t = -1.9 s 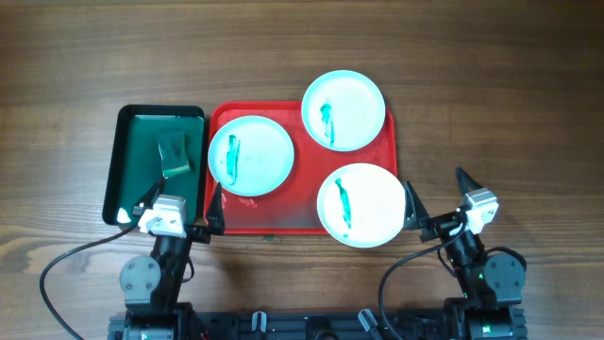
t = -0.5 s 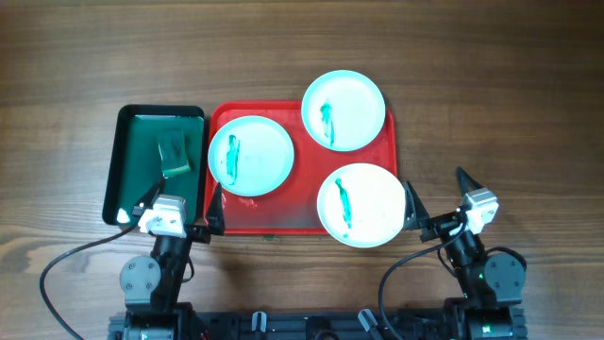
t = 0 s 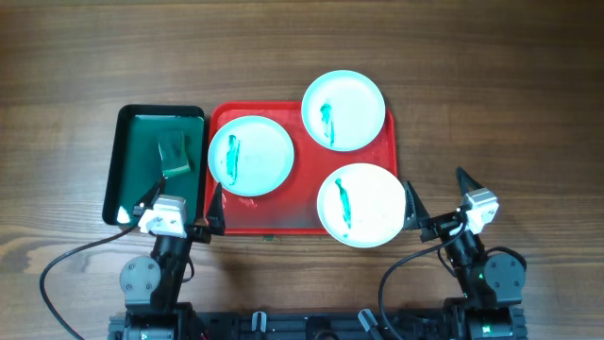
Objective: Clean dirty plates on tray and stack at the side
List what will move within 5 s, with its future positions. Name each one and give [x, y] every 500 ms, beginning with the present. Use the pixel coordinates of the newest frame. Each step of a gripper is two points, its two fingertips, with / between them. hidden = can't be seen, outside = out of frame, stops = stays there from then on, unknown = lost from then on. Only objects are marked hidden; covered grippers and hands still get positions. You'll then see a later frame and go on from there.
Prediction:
robot's left gripper: [166, 176]/[217, 183] [170, 173]/[220, 181] [156, 142]/[208, 139] [167, 133]/[215, 126] [136, 149]/[181, 125] [129, 155]/[173, 128] [133, 156]/[174, 131] [150, 154]/[177, 138] [164, 156]/[177, 151] [169, 151]/[177, 148] [171, 154]/[177, 152]
robot's right gripper: [408, 182]/[455, 169] [409, 177]/[458, 160] [394, 135]/[438, 120] [386, 112]/[425, 108] [322, 115]/[346, 113] [286, 147]/[302, 145] [289, 149]/[295, 148] stops

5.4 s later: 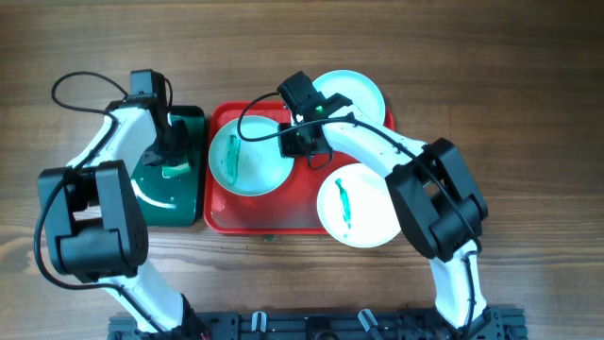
green sponge: [174, 154] [175, 163] [168, 147] [219, 153] [239, 164] [257, 168] [247, 164] [262, 159] [246, 152] [238, 153] [238, 158]
light blue plate: [251, 156] [251, 156] [254, 162] [252, 160] [260, 162] [261, 162] [260, 158] [261, 158] [257, 161] [255, 165] [254, 169]
dark green water tub: [155, 165] [155, 176] stops
robot's left gripper: [175, 155]/[176, 155] [176, 163]/[176, 163] [168, 140]/[168, 140] [225, 142]/[225, 142] [235, 157]/[235, 157] [273, 167]/[273, 167] [229, 161]/[229, 161] [271, 152]/[271, 152] [238, 147]/[238, 147] [286, 161]/[286, 161] [223, 158]/[223, 158]
robot's right gripper: [291, 149]/[291, 149] [290, 149]/[291, 149] [292, 155]/[293, 155] [291, 153]/[291, 153] [302, 156]/[302, 156] [303, 153]/[303, 153] [299, 154]/[300, 154] [301, 153]/[301, 153] [295, 163]/[296, 163] stops

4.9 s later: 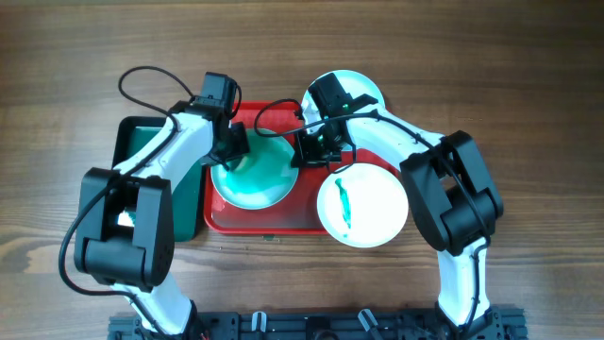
green sponge: [235, 155] [251, 171] [241, 157] [254, 172] [256, 178] [253, 180] [250, 147] [218, 124] stops
light blue plate: [254, 168] [254, 171] [254, 169] [255, 171] [255, 172] [255, 174] [257, 172] [270, 163] [291, 144] [294, 129] [295, 122]
robot's left gripper: [231, 154]/[231, 154] [249, 172]/[249, 172] [241, 141]/[241, 141] [247, 184]/[247, 184] [251, 142]/[251, 142] [257, 178]/[257, 178] [245, 144]/[245, 144] [216, 110]/[216, 110] stops
robot's right gripper: [294, 165]/[294, 165] [294, 165]/[294, 165] [294, 165]/[294, 165] [294, 166]/[294, 166] [294, 166]/[294, 166] [294, 166]/[294, 166] [294, 166]/[294, 166] [317, 158]/[318, 158] [330, 135]/[330, 135] [326, 125]/[326, 125] [321, 124]/[321, 124]

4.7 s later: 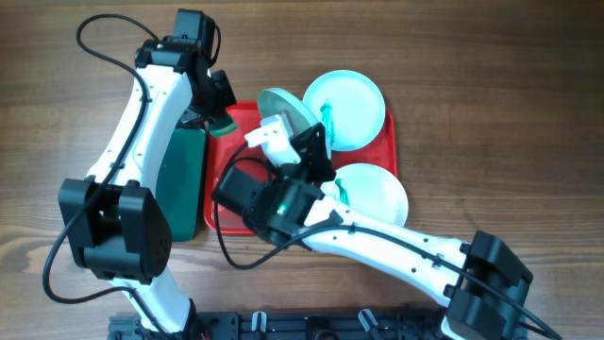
light blue plate: [293, 123] [296, 121] [337, 118] [377, 122] [417, 138] [456, 153] stops
white plate: [362, 205] [362, 205] [362, 205] [362, 205] [362, 205] [362, 205] [362, 205] [355, 204] [327, 200] [294, 179] [274, 171]
robot's right gripper: [320, 125]/[320, 125] [321, 124]/[321, 124] [334, 132]/[334, 132] [486, 109]/[486, 109] [504, 158]/[504, 158] [472, 158]/[496, 181] [410, 182]/[433, 193] [400, 204]/[405, 206] [393, 211]/[393, 211] [323, 168]/[323, 168] [309, 172]/[317, 173]

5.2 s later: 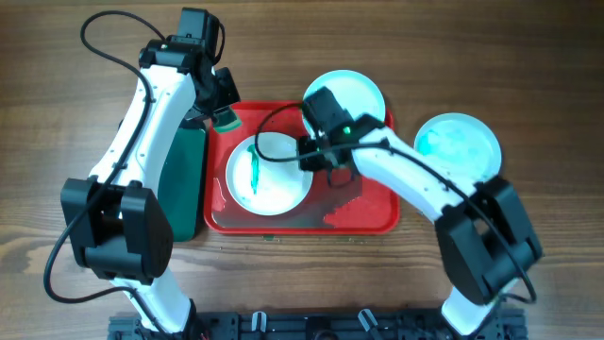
green sponge: [224, 117] [226, 128] [240, 152] [248, 166] [248, 171] [271, 165] [245, 183] [265, 170] [255, 166] [280, 170] [259, 165]
white plate: [269, 174] [264, 173] [259, 170] [258, 169] [258, 169] [260, 168] [260, 179] [268, 163] [265, 165] stops
robot's left gripper: [222, 107]/[222, 107] [224, 108]/[224, 108] [232, 138]/[232, 138] [250, 161]/[250, 161] [242, 158]/[242, 158] [272, 157]/[272, 157] [242, 179]/[242, 179] [266, 165]/[266, 165] [240, 162]/[240, 162] [290, 158]/[290, 158] [243, 163]/[243, 163]
robot's right gripper: [304, 159]/[314, 158] [304, 165]/[304, 165] [300, 166]/[300, 166] [299, 166]/[299, 166] [298, 166]/[299, 166] [300, 167]/[301, 167] [299, 170]/[300, 170] [308, 164]/[308, 164] stops

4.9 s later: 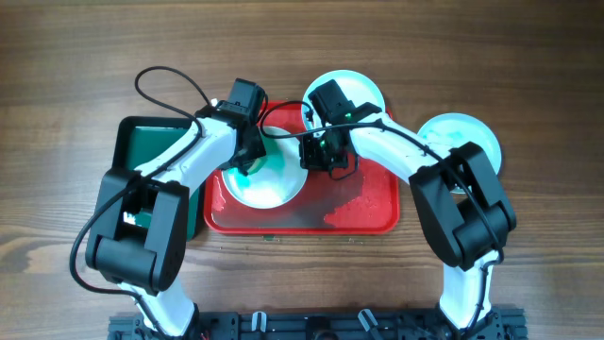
green sponge: [252, 161] [285, 177] [245, 171] [280, 184] [246, 169] [237, 187] [234, 140] [223, 132] stops
white plate: [264, 167] [265, 169] [264, 168] [264, 170] [264, 168] [262, 178] [263, 169] [288, 156] [312, 139] [316, 135] [317, 134]
robot's left gripper: [242, 156]/[242, 156] [285, 174]/[285, 174] [234, 168]/[234, 168] [283, 179]/[283, 179] [236, 165]/[236, 165] [229, 186]/[229, 186] [228, 131]/[228, 131] [215, 120]/[215, 120] stops
robot's right gripper: [305, 165]/[305, 165] [305, 166]/[305, 166] [304, 166]/[304, 166] [305, 167]/[305, 167] [304, 166]/[304, 166] [302, 168]/[302, 168] [304, 167]/[304, 167] [329, 145]/[329, 145] [347, 134]/[348, 134] [340, 132]/[340, 132] [339, 134]/[339, 134]

